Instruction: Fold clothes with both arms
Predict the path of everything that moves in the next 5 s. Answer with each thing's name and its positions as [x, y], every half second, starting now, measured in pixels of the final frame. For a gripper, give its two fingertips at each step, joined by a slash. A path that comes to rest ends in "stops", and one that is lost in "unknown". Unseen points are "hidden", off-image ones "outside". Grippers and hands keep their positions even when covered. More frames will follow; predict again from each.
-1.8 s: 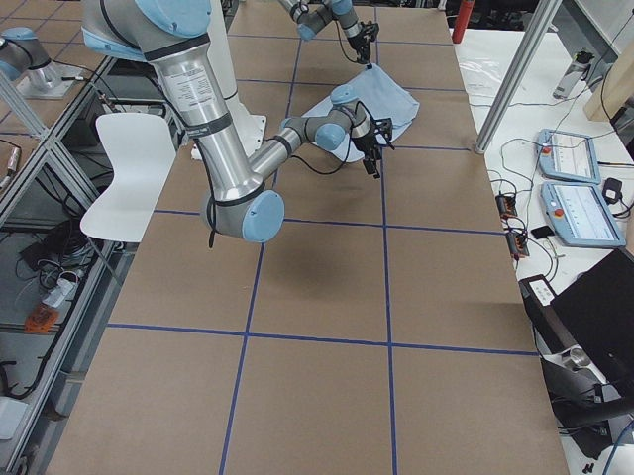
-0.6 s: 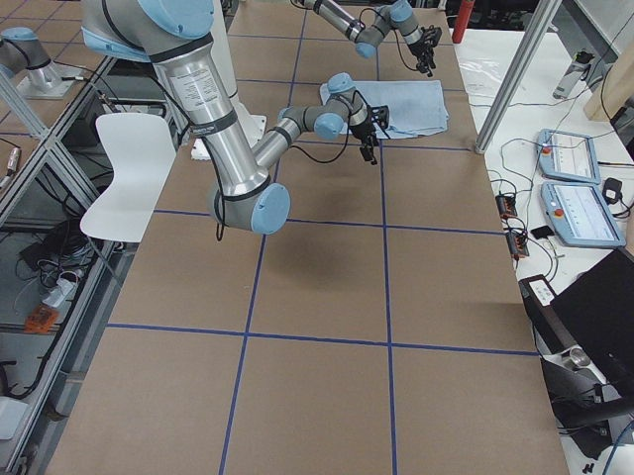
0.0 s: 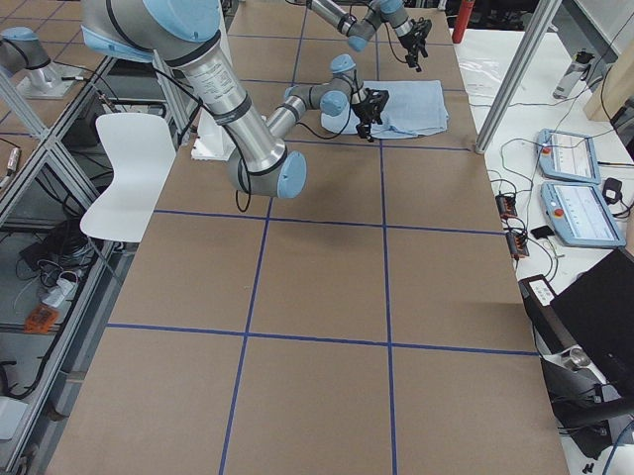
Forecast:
light blue shirt: [384, 108] [384, 108] [384, 108] [384, 108] [382, 112] [376, 121] [371, 130] [364, 140] [361, 146] stops
robot's left gripper: [426, 59]/[419, 72] [424, 58]/[418, 72] [422, 59]/[416, 72] [421, 59]/[415, 72] [421, 59]/[415, 72] [420, 59]/[414, 72] [419, 59]/[413, 72] [419, 59]/[413, 72] [419, 59]/[412, 71] [412, 62]/[405, 72] [381, 67]/[374, 73]
robot's right gripper: [380, 125]/[372, 141] [377, 125]/[370, 135] [376, 129]/[370, 138] [373, 132]/[368, 139] [371, 132]/[371, 132] [369, 132]/[369, 132] [355, 148]/[355, 148] [344, 163]/[344, 163] [343, 171]/[343, 171] [347, 159]/[343, 169] [346, 146]/[339, 166]

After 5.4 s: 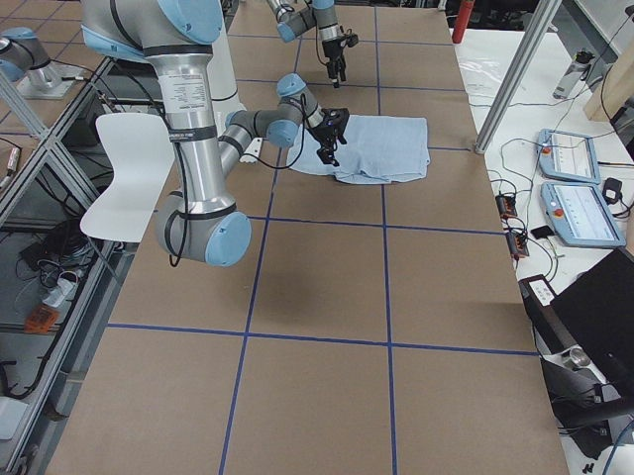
robot's left gripper: [345, 82]/[338, 88] [316, 100]/[310, 108] [300, 111]/[297, 117] [301, 115]/[298, 119] [307, 113]/[305, 118] [308, 118]/[306, 123] stops
robot's right gripper: [345, 145]/[338, 165] [343, 146]/[337, 168] [342, 147]/[336, 170] [342, 149]/[337, 171] [343, 150]/[337, 172] [343, 151]/[337, 173] [343, 151]/[337, 173] [343, 148]/[337, 170] [334, 136]/[322, 154] [318, 135]/[304, 149] [308, 139]/[295, 152]

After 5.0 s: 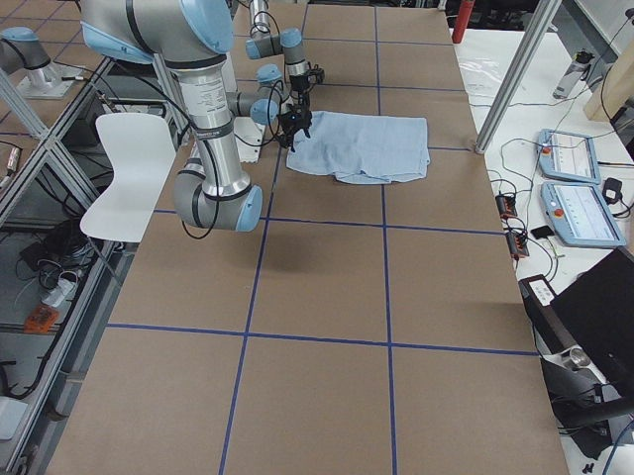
light blue shirt: [361, 148] [361, 148] [361, 148] [361, 148] [362, 147] [362, 146] [362, 145] [350, 141] [338, 137] stops
robot's left gripper: [308, 120]/[308, 120] [308, 119]/[308, 119] [308, 118]/[308, 118] [308, 118]/[308, 118] [308, 118]/[308, 118] [308, 118]/[308, 118] [302, 107]/[302, 107] [290, 82]/[290, 82] [299, 73]/[299, 73] [331, 83]/[331, 83] [352, 104]/[352, 104]
robot's right gripper: [309, 139]/[295, 151] [304, 142]/[290, 154] [305, 146]/[291, 158] [309, 143]/[296, 154] [311, 145]/[304, 151] [309, 146]/[309, 147] [313, 138]/[312, 139] [300, 114]/[299, 115] [299, 101]/[299, 101] [326, 109]/[325, 109] [348, 129]/[348, 129]

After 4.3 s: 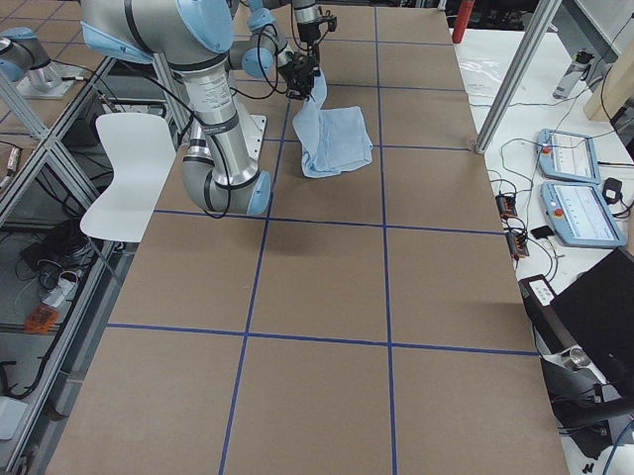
light blue shirt: [331, 135] [334, 137] [336, 139] [339, 140] [340, 141] stops
robot's left gripper: [317, 77]/[317, 77] [345, 96]/[345, 96] [354, 108]/[354, 108] [354, 108]/[354, 108] [353, 106]/[353, 106] [352, 97]/[351, 101] [345, 95]/[341, 106] [338, 106]/[333, 118] [357, 99]/[355, 112] [382, 92]/[381, 106] [389, 87]/[386, 100]
robot's right gripper: [312, 103]/[312, 104] [341, 120]/[341, 121] [354, 134]/[353, 135] [359, 130]/[359, 131] [363, 128]/[362, 131] [368, 116]/[363, 129] [371, 116]/[365, 136] [372, 119]/[367, 138] [372, 121]/[366, 141] stops

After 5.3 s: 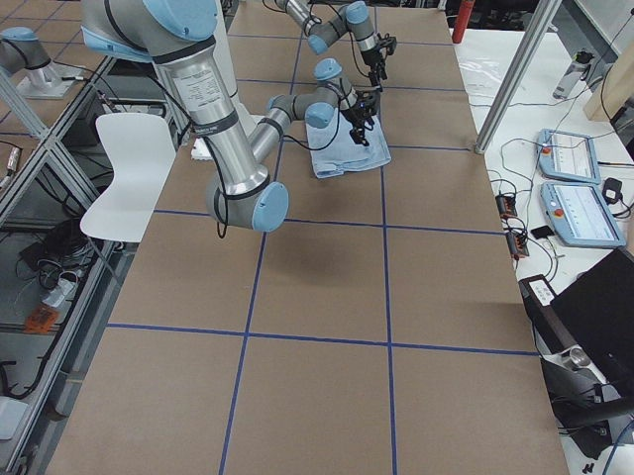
robot's left gripper: [385, 81]/[381, 93] [384, 45]/[375, 56] [380, 5]/[369, 15] outside/[357, 9] outside/[356, 4] outside stops
robot's right gripper: [372, 126]/[368, 145] [380, 152]/[379, 171] [381, 211]/[389, 233] [337, 280]/[343, 310] [322, 301]/[323, 335] [320, 304]/[320, 338] [320, 304]/[320, 338] [320, 304]/[320, 338] stops

